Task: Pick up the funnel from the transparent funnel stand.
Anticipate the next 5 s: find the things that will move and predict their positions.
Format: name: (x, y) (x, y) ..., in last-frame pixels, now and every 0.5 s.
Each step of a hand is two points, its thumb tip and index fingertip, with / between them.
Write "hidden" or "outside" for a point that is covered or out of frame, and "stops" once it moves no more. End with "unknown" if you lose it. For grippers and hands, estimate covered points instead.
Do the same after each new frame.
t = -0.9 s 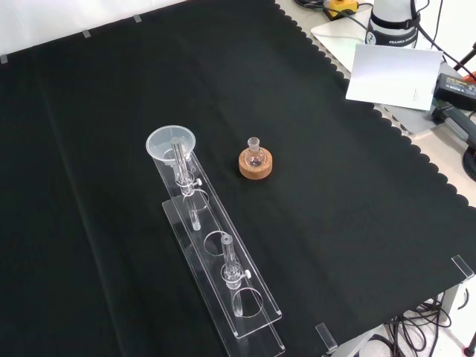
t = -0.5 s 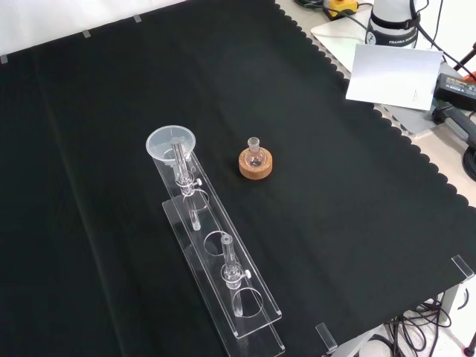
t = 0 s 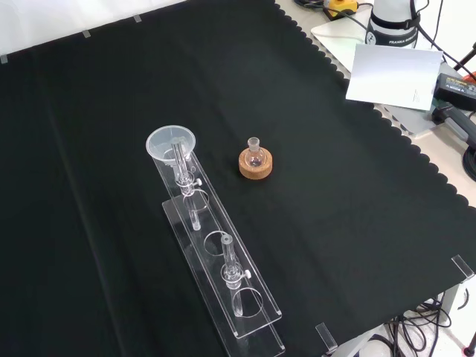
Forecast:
white five-fingered robot hand: outside outside outside (207, 23)/(150, 7) (205, 54)/(139, 41) (206, 83)/(133, 75) (212, 111)/(135, 110) (216, 135)/(137, 139) (213, 144)/(135, 149) (209, 151)/(133, 157) (204, 155)/(133, 161)

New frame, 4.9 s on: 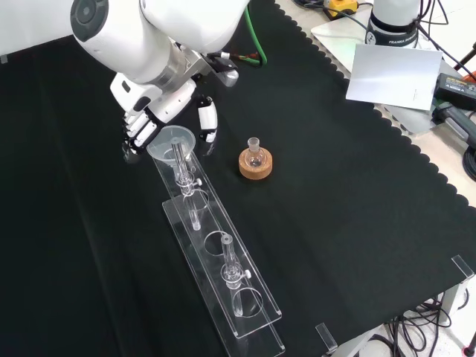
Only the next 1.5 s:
translucent plastic funnel: (171, 147) (169, 147) (167, 134) (173, 108)
white five-fingered robot hand: (205, 155)/(132, 161) (200, 156)/(134, 159) (196, 147)/(130, 142) (202, 124)/(134, 112)

